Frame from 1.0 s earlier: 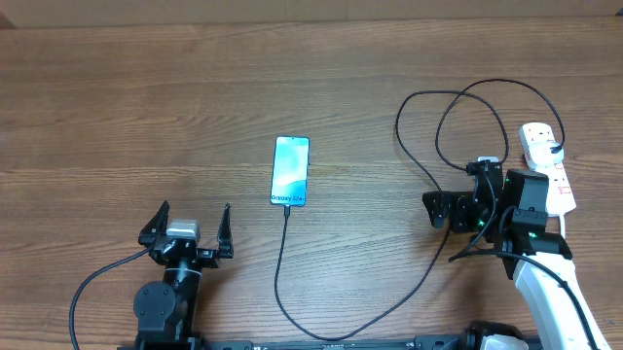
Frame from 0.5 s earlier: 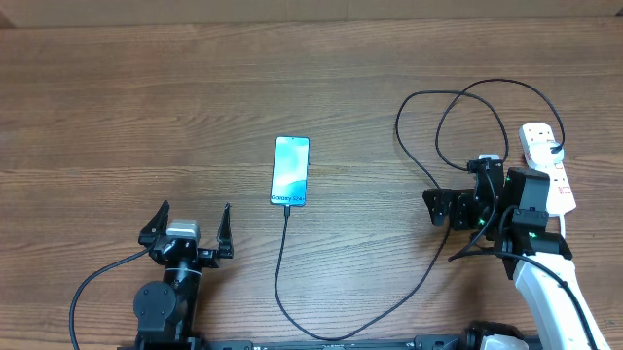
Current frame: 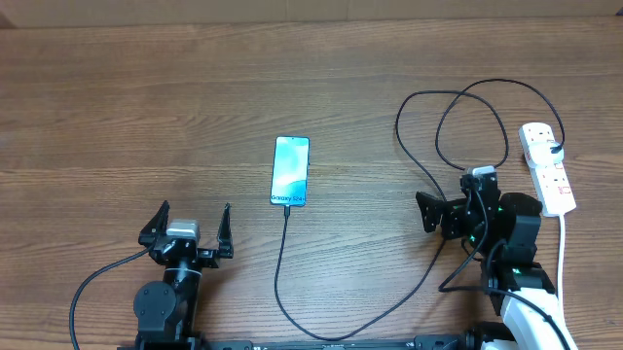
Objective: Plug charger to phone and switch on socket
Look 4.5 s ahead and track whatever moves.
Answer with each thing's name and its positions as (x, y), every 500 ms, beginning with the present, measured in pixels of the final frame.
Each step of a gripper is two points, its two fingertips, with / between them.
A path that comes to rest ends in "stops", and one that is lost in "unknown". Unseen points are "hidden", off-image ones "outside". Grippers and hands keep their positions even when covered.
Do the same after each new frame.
robot's right gripper: (420, 194)/(462, 186) (417, 194)/(460, 179) (416, 199)/(460, 183) (416, 220)/(457, 209) (417, 225)/(459, 215) (421, 212)/(467, 198) (422, 209)/(471, 190) stops

